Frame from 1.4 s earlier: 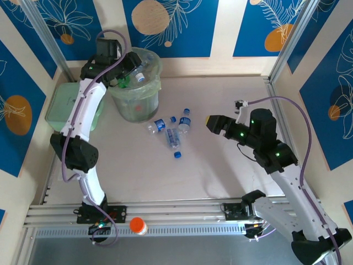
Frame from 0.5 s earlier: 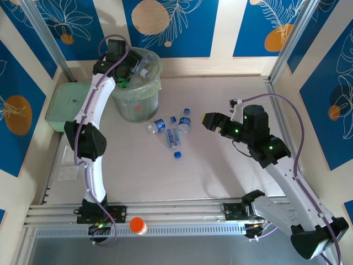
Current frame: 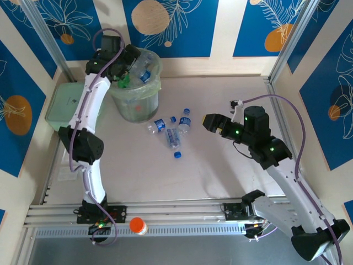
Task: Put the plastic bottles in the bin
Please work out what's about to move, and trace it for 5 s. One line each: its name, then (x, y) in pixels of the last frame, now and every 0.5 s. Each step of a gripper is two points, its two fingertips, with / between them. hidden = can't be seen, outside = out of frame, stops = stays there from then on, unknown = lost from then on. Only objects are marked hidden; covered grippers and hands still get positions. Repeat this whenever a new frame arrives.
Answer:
clear Pepsi bottle with blue cap: (185, 122) (185, 122) (185, 122) (186, 122) (191, 122) (195, 121) (194, 130) (193, 141) (191, 148) (190, 137) (166, 107)
robot's left gripper: (126, 69)/(136, 55) (123, 95)/(135, 86) (121, 120)/(135, 116) (127, 121)/(142, 119) (126, 121)/(141, 119) (130, 120)/(145, 118) (160, 122)/(171, 122) (188, 125)/(195, 127) (195, 128)/(200, 131) (195, 123)/(198, 125) (152, 79)/(155, 78)
robot's right gripper: (204, 119)/(216, 123) (192, 123)/(206, 127) (182, 120)/(198, 123) (181, 120)/(196, 123) (187, 121)/(195, 122) (192, 118)/(200, 120) (189, 134)/(195, 132) (188, 147)/(193, 143) (191, 145)/(196, 142) (189, 146)/(198, 139) (189, 135)/(202, 127)

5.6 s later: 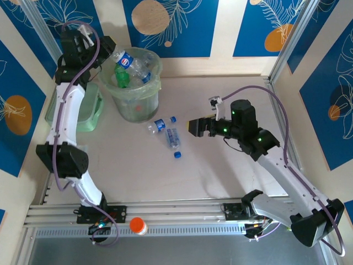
clear Pepsi bottle with blue cap: (127, 62) (122, 72) (118, 76) (118, 76) (120, 73) stops
clear water bottle with blue cap: (173, 141) (173, 141) (173, 141) (173, 141) (173, 141) (173, 141) (174, 140) (177, 137) (180, 134) (186, 132) (189, 133)
robot's left gripper: (109, 46)/(112, 42) (105, 59)/(109, 55) (102, 65)/(109, 57) (96, 64)/(105, 56) (105, 86)/(113, 80) (110, 113)/(120, 107) (108, 114)/(120, 109) (112, 114)/(127, 109) (149, 118)/(162, 117) (170, 117)/(176, 122) (185, 123)/(187, 128)
robot's right gripper: (188, 123)/(202, 119) (187, 123)/(201, 119) (187, 125)/(202, 122) (188, 129)/(203, 125) (184, 136)/(198, 134) (169, 142)/(186, 137) (172, 147)/(185, 141) (177, 146)/(185, 142) (177, 142)/(185, 138) (188, 139)/(192, 135) (189, 140)/(190, 136)

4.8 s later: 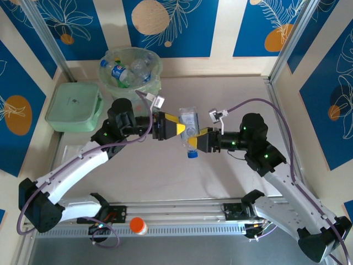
clear water bottle with blue cap: (190, 131) (189, 134) (189, 135) (162, 100) (135, 66) (120, 46) (123, 52) (126, 56) (128, 52) (129, 55) (130, 59)
robot's left gripper: (182, 122)/(185, 127) (189, 121)/(188, 124) (189, 122)/(189, 124) (157, 68)/(161, 67) (121, 47)/(127, 41) (102, 37)/(108, 29) (113, 51)/(119, 44) (111, 56)/(122, 45) (101, 45)/(113, 35) (113, 47)/(124, 39) (110, 49)/(122, 41)
robot's right gripper: (189, 139)/(191, 135) (188, 141)/(189, 138) (189, 141)/(191, 136) (196, 134)/(203, 128) (195, 129)/(203, 126) (194, 128)/(202, 126) (193, 128)/(202, 126) (193, 129)/(201, 127) (193, 129)/(201, 127) (190, 130)/(198, 129) (186, 126)/(196, 126)

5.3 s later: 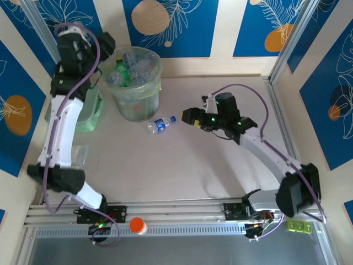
clear Pepsi bottle with blue cap: (161, 125) (161, 125) (161, 125) (161, 125) (164, 130) (177, 131) (186, 133) (188, 136) (188, 137) (174, 112) (148, 72)
robot's left gripper: (98, 47)/(110, 38) (115, 108)/(127, 102) (118, 117)/(133, 114) (116, 117)/(132, 115) (117, 119)/(135, 117) (147, 119)/(164, 126) (169, 132)/(185, 141) (182, 134)/(191, 140) (185, 137)/(192, 141) (177, 120)/(184, 123) (138, 63)/(146, 61)
robot's right gripper: (181, 117)/(192, 122) (173, 115)/(183, 125) (173, 116)/(180, 127) (171, 117)/(175, 125) (174, 123)/(176, 127) (186, 117)/(189, 121) (194, 117)/(197, 119) (195, 118)/(198, 120) (194, 119)/(197, 122) (200, 113)/(211, 121) (214, 111)/(226, 120)

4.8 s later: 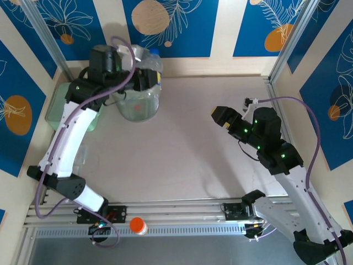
clear Pepsi bottle with blue cap: (154, 73) (139, 69) (127, 67) (131, 70) (134, 73) (135, 73) (133, 71) stops
robot's left gripper: (152, 76)/(159, 77) (131, 60)/(139, 57) (121, 63)/(133, 57) (119, 60)/(130, 55) (130, 59)/(138, 57) (128, 59)/(142, 54) (126, 87)/(145, 97) (110, 119)/(132, 126) (100, 131)/(120, 132) (103, 129)/(122, 130) (106, 125)/(124, 127)
robot's right gripper: (213, 111)/(224, 119) (212, 116)/(223, 124) (210, 117)/(222, 126) (210, 117)/(222, 126) (210, 119)/(221, 129) (211, 110)/(225, 119) (213, 112)/(233, 107) (220, 131)/(241, 126) (229, 128)/(249, 128) (234, 127)/(251, 129) (223, 120)/(240, 119)

